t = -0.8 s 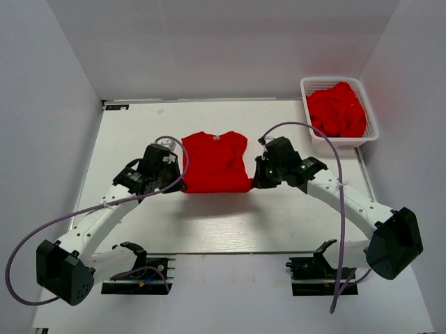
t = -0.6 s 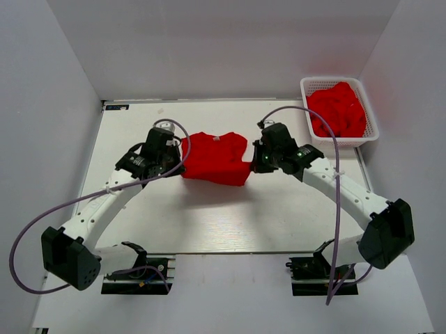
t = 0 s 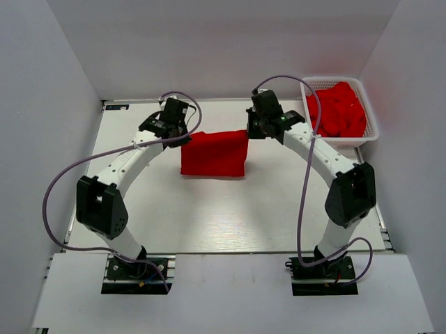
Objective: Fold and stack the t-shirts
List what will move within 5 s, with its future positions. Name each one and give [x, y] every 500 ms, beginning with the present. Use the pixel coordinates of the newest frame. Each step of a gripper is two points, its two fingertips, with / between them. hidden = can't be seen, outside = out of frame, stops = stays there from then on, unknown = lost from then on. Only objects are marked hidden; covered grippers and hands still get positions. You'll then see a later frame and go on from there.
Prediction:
red t-shirt: [214, 154] [214, 153] [215, 151] [216, 150] [216, 150] [216, 150] [216, 150] [216, 150] [215, 150] [207, 146] [173, 129]
robot's left gripper: [183, 141]/[183, 141] [185, 135]/[185, 135] [182, 132]/[197, 128] [179, 127]/[199, 124] [198, 123]/[215, 122] [200, 133]/[216, 132] [198, 128]/[214, 126] [181, 126]/[201, 126] [184, 149]/[197, 150] [185, 143]/[185, 143] [147, 116]/[147, 116]
robot's right gripper: [249, 135]/[249, 135] [248, 133]/[248, 133] [248, 132]/[253, 133] [244, 129]/[263, 131] [229, 130]/[245, 131] [227, 142]/[241, 145] [231, 140]/[245, 141] [251, 148]/[269, 148] [261, 159]/[281, 159] [265, 157]/[286, 157] [263, 150]/[284, 150]

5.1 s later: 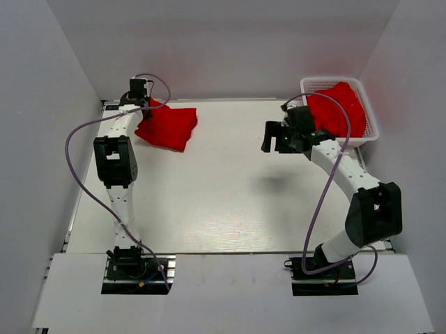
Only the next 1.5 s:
red t-shirt: [167, 126] [138, 119] stops
robot's left gripper: [142, 117]/[142, 117] [112, 110]/[112, 110] [100, 111]/[119, 106] [128, 126]/[148, 120]
robot's right gripper: [263, 148]/[283, 149] [255, 144]/[275, 145] [255, 143]/[275, 143] [261, 148]/[281, 150]

